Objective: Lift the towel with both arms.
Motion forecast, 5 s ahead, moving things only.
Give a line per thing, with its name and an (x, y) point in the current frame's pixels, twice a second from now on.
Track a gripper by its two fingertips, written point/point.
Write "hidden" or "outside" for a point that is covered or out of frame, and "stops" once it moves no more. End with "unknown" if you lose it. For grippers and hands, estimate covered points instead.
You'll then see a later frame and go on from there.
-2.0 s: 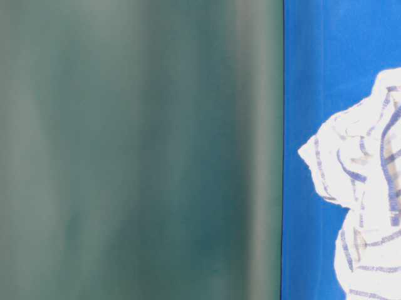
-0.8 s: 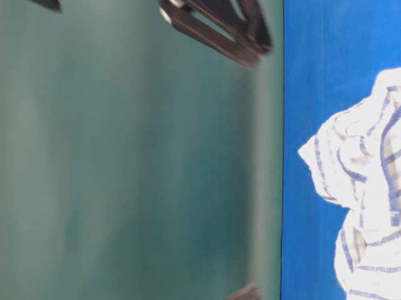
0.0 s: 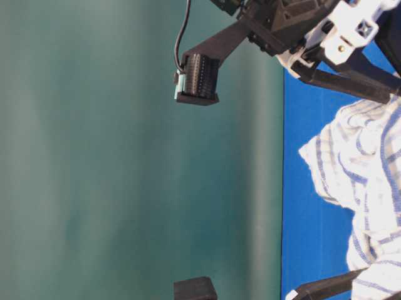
white towel with blue stripes: (368, 189) (368, 188) (297, 191) (150, 183) (63, 170) (91, 170) (238, 169) (362, 169) (362, 169) (361, 170) (351, 169)
left gripper: (368, 268)/(400, 292) (390, 274)/(399, 276) (251, 265)/(256, 270) (100, 270)/(107, 273) outside outside outside (110, 232)/(122, 241) (259, 244)/(272, 270) (381, 254)/(395, 293) (349, 259)/(359, 283)
right gripper: (388, 99)/(400, 91) (397, 106)/(400, 103) (269, 120)/(275, 116) (103, 112)/(108, 109) outside outside outside (103, 98)/(115, 96) (248, 106)/(267, 106) (367, 114)/(391, 114) (333, 116)/(349, 114)

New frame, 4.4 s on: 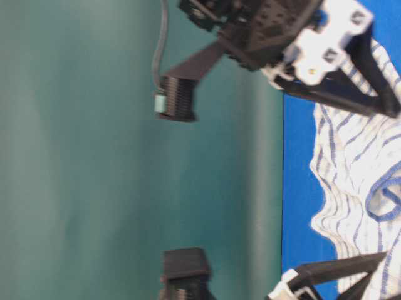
white towel with blue stripes: (362, 170) (352, 169) (342, 169) (269, 172) (148, 166) (91, 152) (90, 152) (358, 150) stops
left gripper: (386, 254)/(400, 295) (354, 258)/(364, 284) (322, 263)/(329, 274) (164, 277)/(176, 281) outside outside outside outside outside outside (354, 284)/(383, 297)
right gripper: (372, 113)/(397, 114) (338, 116)/(355, 114) (305, 118)/(313, 115) (170, 114)/(175, 110) outside outside outside outside outside outside (385, 84)/(394, 79)

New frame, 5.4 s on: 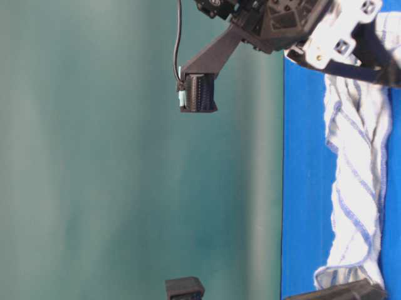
white towel with blue stripes: (361, 150) (357, 150) (306, 163) (180, 164) (86, 167) (84, 160) (119, 178) (207, 171) (295, 164) (366, 159) (364, 160)
left gripper: (371, 282)/(385, 291) (362, 280)/(368, 286) (221, 269)/(226, 274) (46, 292)/(53, 297) outside outside outside outside outside (269, 242)/(296, 253) (296, 247)/(314, 256)
right gripper: (397, 86)/(400, 82) (372, 85)/(379, 81) (234, 87)/(239, 83) (63, 88)/(69, 84) outside outside outside outside outside (278, 77)/(286, 71) (299, 83)/(306, 77)

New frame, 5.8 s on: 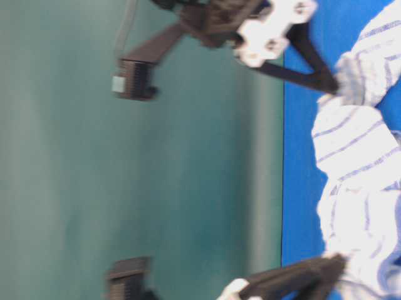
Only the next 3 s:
white towel with blue stripes: (362, 163) (259, 170) (146, 170) (81, 165) (164, 166) (362, 169) (362, 169)
left gripper: (340, 256)/(345, 262) (170, 265)/(176, 270) (70, 270)/(76, 275) outside outside outside (95, 282)/(104, 287)
right gripper: (332, 92)/(338, 88) (172, 87)/(179, 82) (78, 81)/(85, 76) outside outside outside (83, 82)/(93, 77)

